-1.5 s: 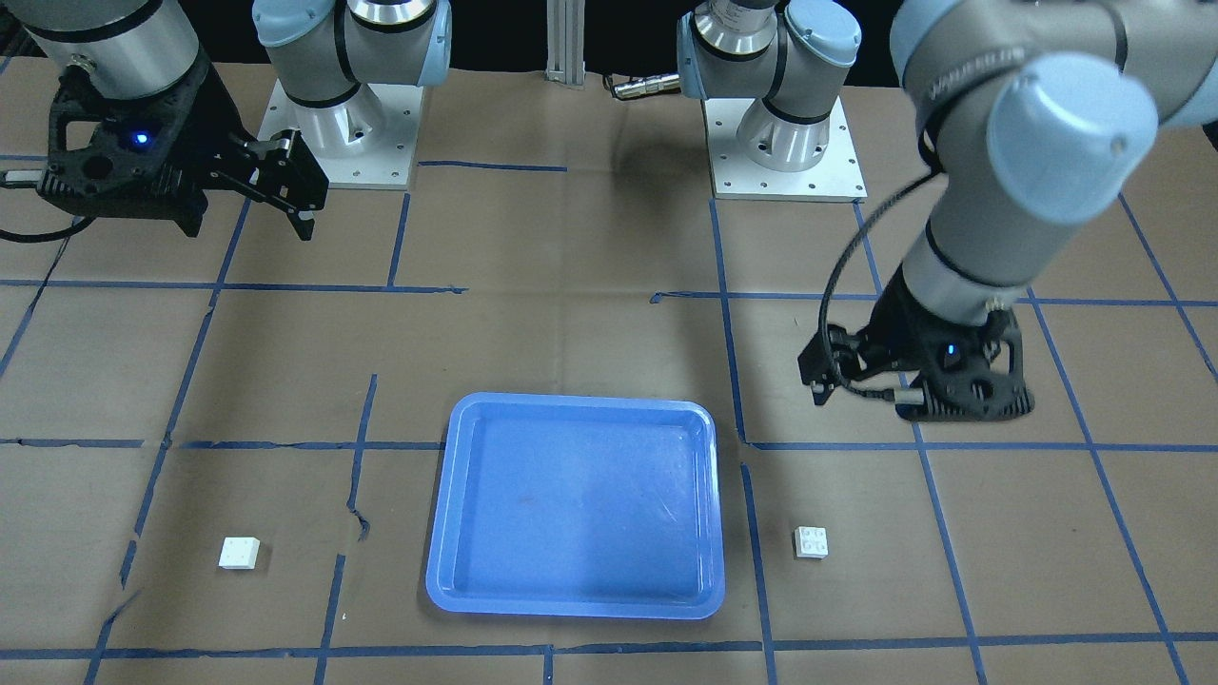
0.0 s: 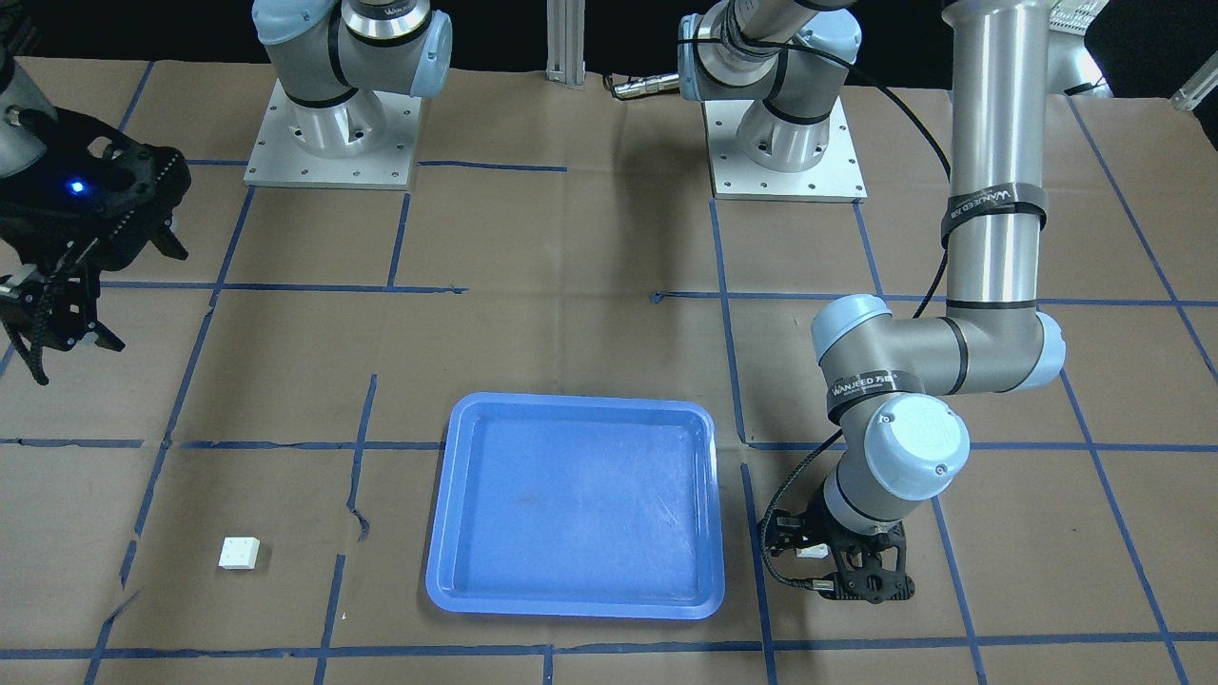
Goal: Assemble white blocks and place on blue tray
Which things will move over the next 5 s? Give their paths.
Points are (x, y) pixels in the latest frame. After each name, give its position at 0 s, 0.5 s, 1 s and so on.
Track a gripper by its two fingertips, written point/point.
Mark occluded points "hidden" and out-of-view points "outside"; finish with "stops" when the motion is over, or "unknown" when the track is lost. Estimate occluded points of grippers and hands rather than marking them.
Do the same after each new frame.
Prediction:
small white block: (811, 542) (811, 544) (812, 546) (813, 548) (728, 527) (642, 505) (605, 499) (600, 502) (594, 505) stops
small white block: (238, 554) (238, 554) (238, 554) (238, 554) (238, 554) (238, 554) (238, 554) (238, 554) (238, 554) (226, 557) (207, 563)
robot's left gripper: (846, 553)/(776, 551) (845, 550)/(776, 545) (825, 550)/(790, 547) (823, 554)/(795, 552) (744, 542)/(714, 541) (642, 510)/(616, 495) (614, 514)/(602, 488) (592, 505)/(588, 478) (585, 505)/(581, 479) (588, 514)/(582, 466) (590, 520)/(581, 461)
robot's right gripper: (158, 278)/(110, 364) (92, 336)/(61, 428) (139, 406)/(115, 499) (181, 461)/(162, 548) (214, 489)/(193, 571) (232, 509)/(208, 587) (240, 512)/(218, 588) (245, 512)/(226, 583) (248, 529)/(237, 570) (242, 538)/(234, 568) (213, 550)/(203, 582)

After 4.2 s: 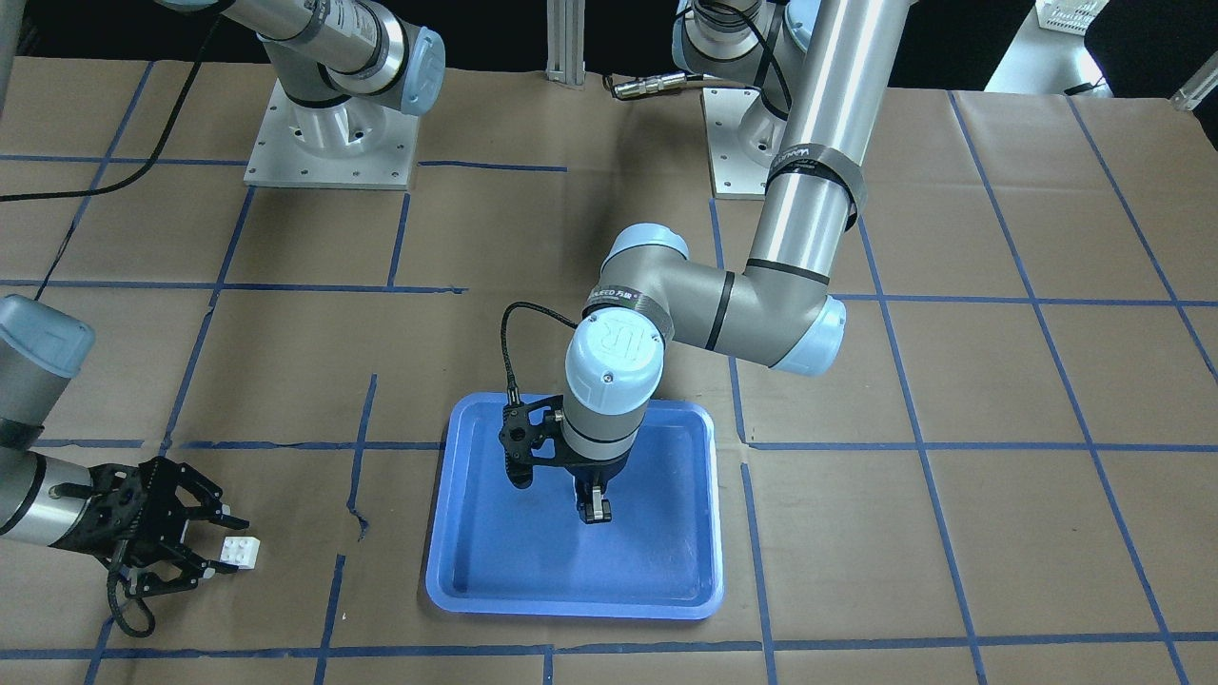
small white block: (238, 554) (219, 559) (204, 557) (200, 539) (265, 507) (375, 495) (469, 498) (519, 501) (545, 503) (557, 505) (566, 506)
robot's left gripper: (585, 505)/(582, 479) (589, 519)/(581, 461) (590, 521)/(581, 461) (591, 523)/(581, 462) (629, 513)/(610, 445) (696, 465)/(654, 397) (795, 367)/(717, 319) (845, 303)/(749, 287) (850, 262)/(754, 257) (861, 287)/(767, 282) (893, 275)/(799, 274)
robot's right gripper: (247, 536)/(239, 564) (232, 544)/(223, 574) (205, 540)/(194, 572) (216, 509)/(206, 541) (286, 482)/(280, 514) (387, 479)/(383, 510) (479, 483)/(474, 512) (545, 488)/(542, 515) (558, 499)/(555, 525) (560, 500)/(557, 526) (571, 492)/(569, 517)

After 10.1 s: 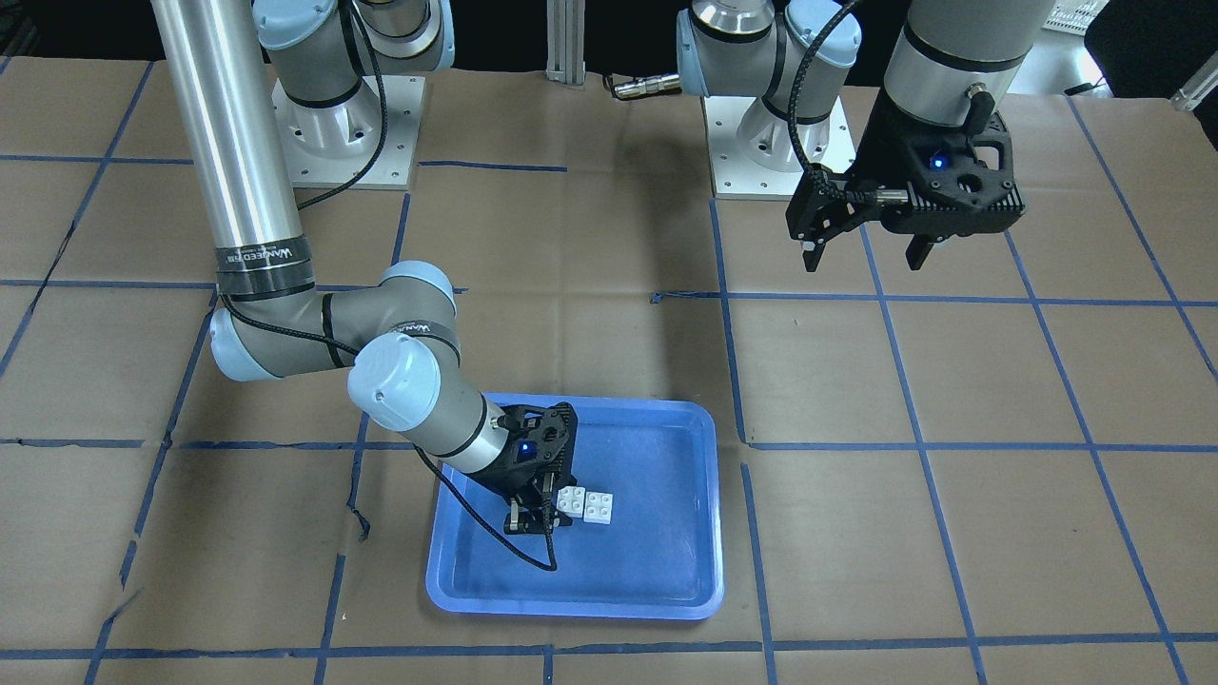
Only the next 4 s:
robot's right gripper: (575, 483)/(569, 521) (575, 474)/(565, 531) (575, 466)/(558, 535) (553, 452)/(529, 526) (441, 426)/(388, 498) (322, 339)/(231, 379) (341, 243)/(240, 246) (360, 229)/(261, 224) (324, 232)/(226, 225)

